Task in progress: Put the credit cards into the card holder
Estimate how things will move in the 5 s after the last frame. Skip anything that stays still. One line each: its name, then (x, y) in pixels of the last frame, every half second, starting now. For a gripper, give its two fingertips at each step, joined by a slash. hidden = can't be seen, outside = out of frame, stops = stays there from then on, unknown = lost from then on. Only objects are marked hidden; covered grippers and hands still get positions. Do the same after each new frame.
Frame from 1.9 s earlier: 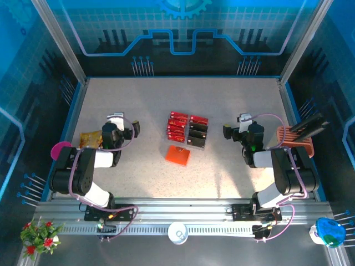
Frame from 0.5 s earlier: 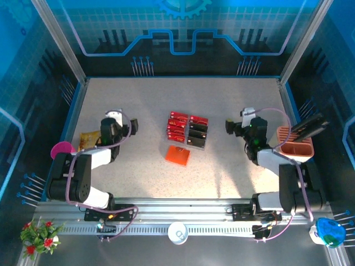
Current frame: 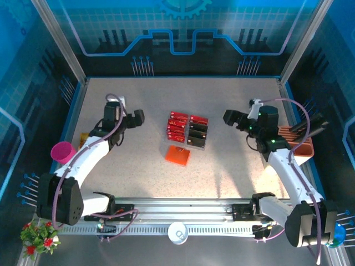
orange card holder wallet: (178, 155) (178, 155) (178, 155) (178, 155) (178, 155) (178, 155) (178, 155) (178, 155) (178, 155) (177, 150) (175, 144)
clear tray of credit cards: (187, 130) (187, 130) (187, 130) (187, 130) (188, 126) (189, 121) (190, 116) stops
robot's left gripper: (120, 116)/(139, 113) (135, 138)/(154, 136) (142, 143)/(161, 144) (146, 141)/(164, 142) (150, 134)/(168, 136) (153, 125)/(171, 126) (148, 129)/(166, 130) (138, 140)/(156, 135) (139, 145)/(156, 138) (144, 146)/(160, 138) (145, 146)/(162, 138)
robot's right gripper: (226, 112)/(241, 117) (212, 150)/(226, 149) (204, 157)/(218, 154) (201, 153)/(215, 150) (206, 144)/(219, 142) (206, 135)/(219, 134) (207, 137)/(220, 136) (198, 150)/(208, 152) (192, 151)/(198, 154) (187, 151)/(192, 153) (185, 150)/(185, 150)

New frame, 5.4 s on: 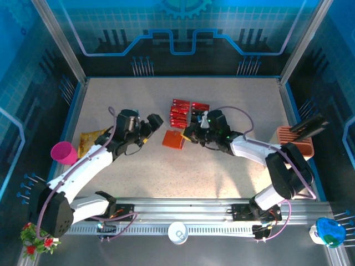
orange card holder wallet: (174, 140) (177, 114) (177, 104) (175, 105) (174, 105) (173, 108) (176, 115) (178, 117) (179, 118) (179, 116) (179, 112)
robot's left gripper: (149, 135)/(161, 122) (155, 118)/(161, 103) (162, 109)/(165, 96) (166, 104)/(167, 94) (166, 101)/(167, 96) (168, 102)/(169, 101) (174, 109)/(174, 109) (176, 112)/(177, 111) (176, 112)/(177, 112) (177, 112)/(178, 111) (177, 106)/(177, 106)
robot's right gripper: (182, 134)/(182, 134) (189, 106)/(189, 106) (187, 103)/(187, 103) (184, 104)/(184, 104) (183, 104)/(183, 104) (198, 104)/(200, 109) (186, 112)/(195, 113) (179, 117)/(188, 117) (184, 118)/(186, 118) (204, 131)/(204, 131) (196, 120)/(205, 123)

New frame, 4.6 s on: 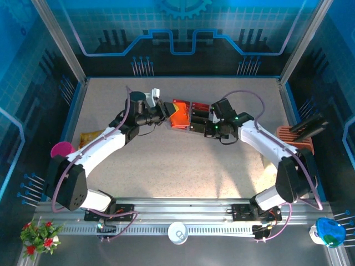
orange card holder wallet: (179, 115) (180, 111) (180, 109) (181, 104) (181, 100) stops
robot's left gripper: (177, 109)/(178, 109) (177, 106)/(177, 105) (177, 104)/(178, 103) (177, 100)/(177, 99) (177, 94)/(177, 93) stops
robot's right gripper: (207, 133)/(207, 133) (194, 116)/(202, 119) (187, 107)/(193, 110) (193, 110)/(197, 114) (193, 107)/(195, 113) (197, 101)/(198, 107) (196, 100)/(196, 106) (193, 101)/(192, 106) stops

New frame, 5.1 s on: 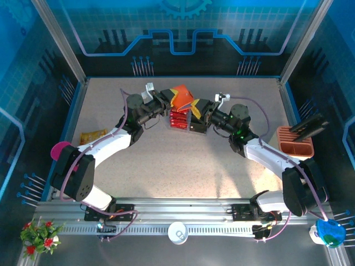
orange card holder wallet: (181, 99) (181, 98) (184, 104) (184, 109) (184, 114) (184, 119) (186, 124) (189, 129) (187, 119) (184, 105) (181, 102)
robot's left gripper: (178, 93)/(178, 92) (178, 93)/(178, 92) (173, 103)/(174, 88) (170, 94)/(182, 81) (168, 111)/(185, 102) (171, 116)/(189, 107) (167, 123)/(185, 115) (162, 126)/(180, 118) (164, 129)/(177, 114) (171, 112)/(177, 96) (177, 105)/(180, 94)
robot's right gripper: (192, 103)/(192, 107) (191, 105)/(191, 107) (193, 107)/(193, 107) (198, 114)/(198, 114) (194, 121)/(194, 121) (193, 121)/(193, 121) (195, 123)/(195, 123) (198, 126)/(198, 126) (199, 119)/(199, 119) (197, 104)/(197, 105) (192, 103)/(192, 103)

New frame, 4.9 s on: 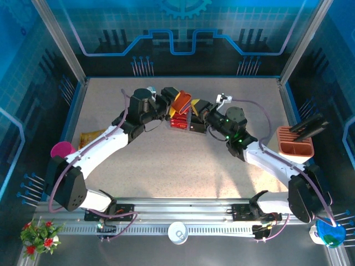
orange card holder wallet: (181, 103) (181, 101) (182, 101) (184, 100) (185, 98) (185, 98) (188, 98) (187, 91) stops
robot's left gripper: (176, 106)/(179, 93) (178, 97)/(178, 96) (182, 99)/(183, 98) (184, 97)/(185, 96) (185, 94)/(186, 92) (186, 95)/(187, 94) (188, 95)/(189, 94) (187, 85)/(187, 84) (188, 88)/(187, 87) stops
robot's right gripper: (193, 102)/(193, 102) (198, 104)/(201, 110) (189, 95)/(199, 99) (198, 111)/(201, 113) (197, 102)/(204, 107) (194, 93)/(200, 97) (202, 98)/(202, 98) (199, 81)/(199, 81) (204, 81)/(203, 88) (198, 86)/(203, 93) (200, 94)/(202, 97)

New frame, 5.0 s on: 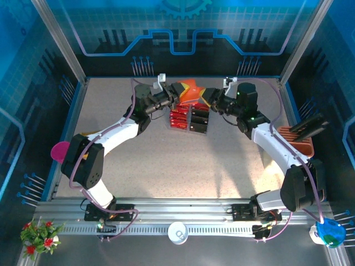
orange card holder wallet: (189, 92) (189, 92) (188, 92) (187, 93) (187, 97) (187, 102) (187, 113) (188, 123) (188, 133) (186, 142) (184, 146)
robot's left gripper: (189, 88)/(189, 87) (190, 88)/(190, 87) (189, 88)/(189, 87) (187, 87)/(187, 85) (190, 93)/(190, 85) (183, 98)/(185, 88) (173, 97)/(185, 87) (172, 118)/(191, 116) (163, 130)/(182, 132) (155, 140)/(174, 142) (157, 145)/(175, 149)
robot's right gripper: (200, 93)/(202, 97) (200, 93)/(201, 96) (196, 92)/(197, 95) (194, 92)/(194, 92) (194, 93)/(194, 94) (196, 101)/(196, 101) (197, 109)/(197, 109) (195, 121)/(195, 122) (195, 129)/(195, 129) (196, 138)/(196, 138) (195, 143)/(195, 143)

